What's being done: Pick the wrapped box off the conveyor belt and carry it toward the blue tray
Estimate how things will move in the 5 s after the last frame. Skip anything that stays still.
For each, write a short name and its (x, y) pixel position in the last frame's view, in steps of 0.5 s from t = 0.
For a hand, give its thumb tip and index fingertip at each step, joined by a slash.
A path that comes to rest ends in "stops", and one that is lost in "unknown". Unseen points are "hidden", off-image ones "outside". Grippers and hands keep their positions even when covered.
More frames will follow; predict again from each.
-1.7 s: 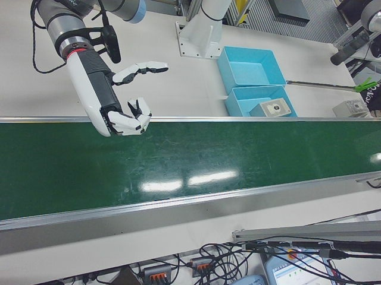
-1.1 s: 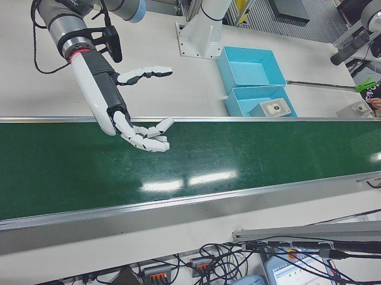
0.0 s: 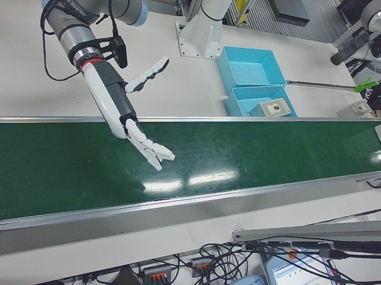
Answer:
plastic-wrapped white box: (380, 127) (380, 127) (380, 127) (380, 128) (380, 128) (380, 128) (376, 128) (372, 128) (368, 128) (364, 128) (359, 129)
white five-fingered robot hand: (168, 58)/(174, 157) (170, 60)/(177, 152) (170, 61)/(177, 149) (167, 62)/(173, 148) (162, 61)/(168, 148) (159, 60)/(164, 148) (158, 60)/(164, 148) (156, 60)/(161, 148) (154, 59)/(159, 149) stops

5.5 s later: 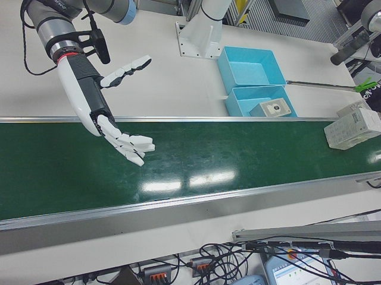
plastic-wrapped white box: (354, 129) (349, 129) (344, 129) (338, 129) (333, 129) (327, 129) (322, 129) (315, 130) (309, 130) (302, 130) (296, 130)
white five-fingered robot hand: (151, 58)/(155, 147) (147, 54)/(154, 148) (145, 51)/(153, 149) (146, 48)/(153, 148) (154, 56)/(161, 148) (173, 78)/(180, 150) (192, 100)/(199, 152) (196, 96)/(203, 156) (198, 89)/(205, 160) (199, 88)/(207, 159) (201, 88)/(210, 157)

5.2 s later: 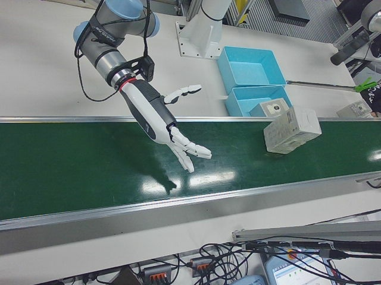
plastic-wrapped white box: (292, 130) (285, 130) (278, 130) (271, 130) (263, 130) (255, 130) (247, 130) (238, 130) (229, 130) (224, 128) (235, 106)
white five-fingered robot hand: (201, 87)/(211, 156) (200, 88)/(209, 154) (199, 88)/(208, 152) (198, 88)/(208, 149) (199, 88)/(209, 147) (199, 88)/(209, 145) (200, 91)/(210, 146) (201, 96)/(212, 148) (206, 100)/(217, 149) (220, 102)/(234, 145) (227, 83)/(246, 125)

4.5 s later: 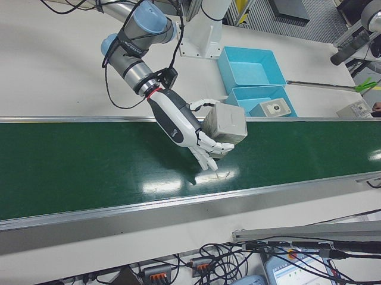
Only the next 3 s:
plastic-wrapped white box: (223, 130) (234, 108) (246, 86) (258, 66) (268, 72) (278, 77) (284, 81)
white five-fingered robot hand: (220, 103)/(233, 147) (227, 84)/(245, 127) (233, 65)/(256, 108) (240, 47)/(267, 89) (256, 54)/(279, 92) (271, 60)/(292, 96) (280, 64)/(298, 97)

